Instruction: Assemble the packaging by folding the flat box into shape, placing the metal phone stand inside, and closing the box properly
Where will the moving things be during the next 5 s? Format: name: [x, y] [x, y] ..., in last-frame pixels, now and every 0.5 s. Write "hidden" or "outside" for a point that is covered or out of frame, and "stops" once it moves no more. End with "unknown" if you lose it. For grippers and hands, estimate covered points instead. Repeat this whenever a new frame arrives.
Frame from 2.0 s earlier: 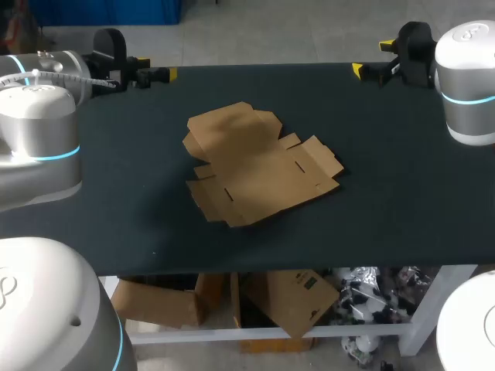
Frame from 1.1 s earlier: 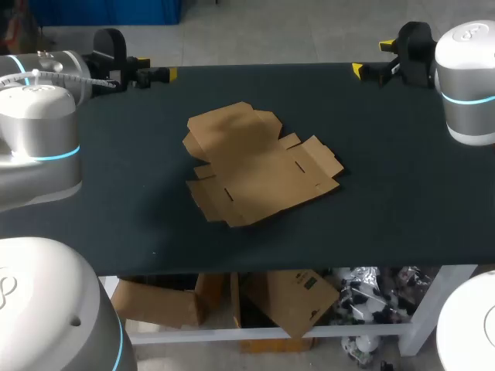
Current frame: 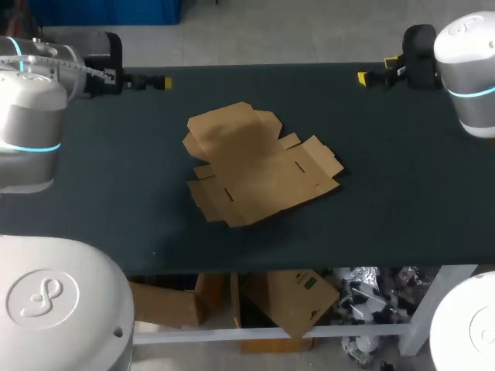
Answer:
robot's left gripper: [151, 81] [144, 93] [139, 105] [135, 103] [136, 112] [135, 120] [134, 129] [136, 130] [136, 133] stops
robot's right gripper: [378, 70] [383, 84] [389, 91] [390, 90] [389, 97] [377, 112] [364, 123] [346, 138] [336, 147] [333, 152] [331, 155]

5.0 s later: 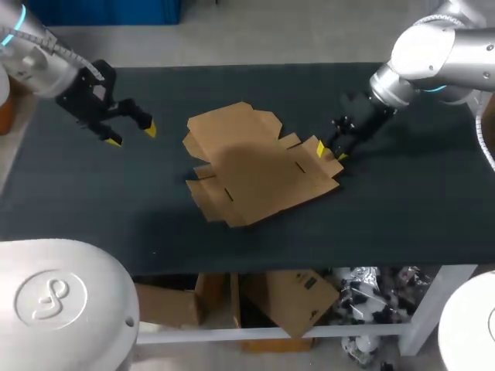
robot's left gripper: [132, 134] [132, 136] [132, 137] [133, 138] [134, 139] [135, 140] stops
robot's right gripper: [331, 155] [330, 156] [332, 154] [336, 161] [336, 168] [339, 176] [342, 180] [347, 169] [347, 165] [341, 166] [336, 171]

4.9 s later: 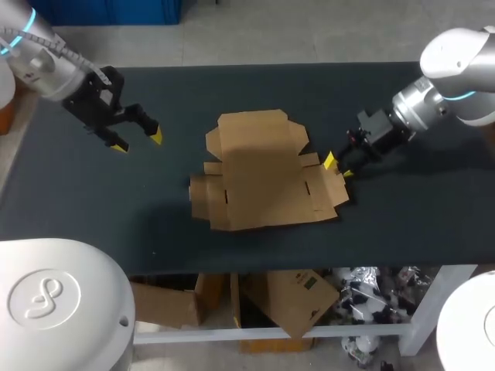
flat brown cardboard box: [265, 173] [262, 174] [267, 181] [265, 184] stops
robot's left gripper: [138, 141] [138, 141] [138, 143] [139, 144] [139, 144] [138, 142] [140, 136] [144, 135] [145, 140] [145, 139] [158, 152]
robot's right gripper: [337, 170] [332, 176] [338, 184] [337, 191] [337, 192] [342, 188] [368, 164] [375, 153] [374, 152] [373, 152] [364, 154]

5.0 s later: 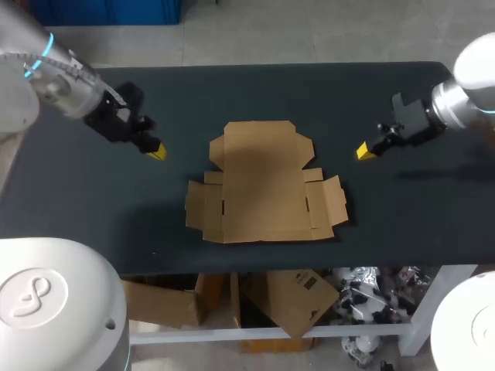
robot's left gripper: [158, 152] [166, 164] [172, 166] [179, 166] [184, 167] [183, 168] [190, 170] [193, 173] [194, 174] [195, 175] [199, 176]
robot's right gripper: [364, 154] [347, 158] [336, 164] [333, 167] [337, 170] [336, 172] [334, 173] [331, 175] [328, 175] stops

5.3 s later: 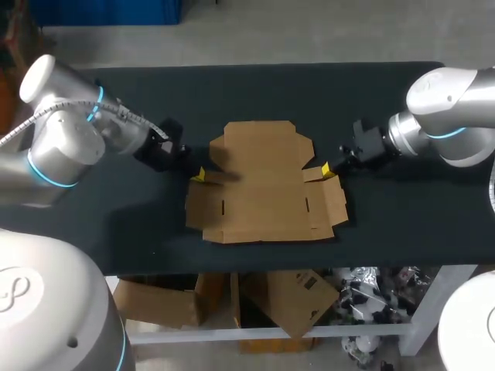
robot's left gripper: [200, 175] [201, 175] [203, 175] [205, 174] [210, 174] [213, 173] [216, 173] [220, 172] [225, 173] [229, 175] [231, 177]
robot's right gripper: [327, 173] [325, 173] [323, 174] [320, 172] [318, 170] [316, 171] [312, 171] [306, 171] [301, 173] [298, 174] [296, 176]

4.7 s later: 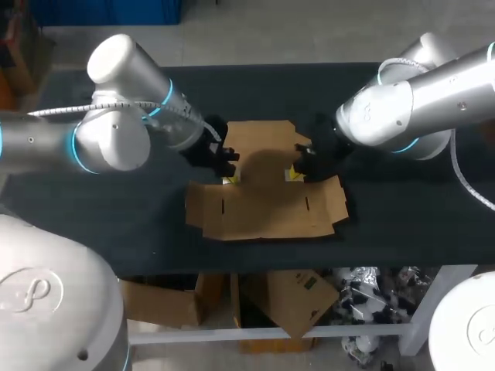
robot's left gripper: [230, 176] [231, 177] [224, 170] [211, 168] [195, 172] [186, 191] [174, 217] [168, 229] [171, 234] [174, 235] [177, 237]
robot's right gripper: [297, 175] [295, 176] [302, 171] [318, 170] [338, 172] [350, 188] [356, 214] [354, 229] [348, 232] [343, 234] [341, 236]

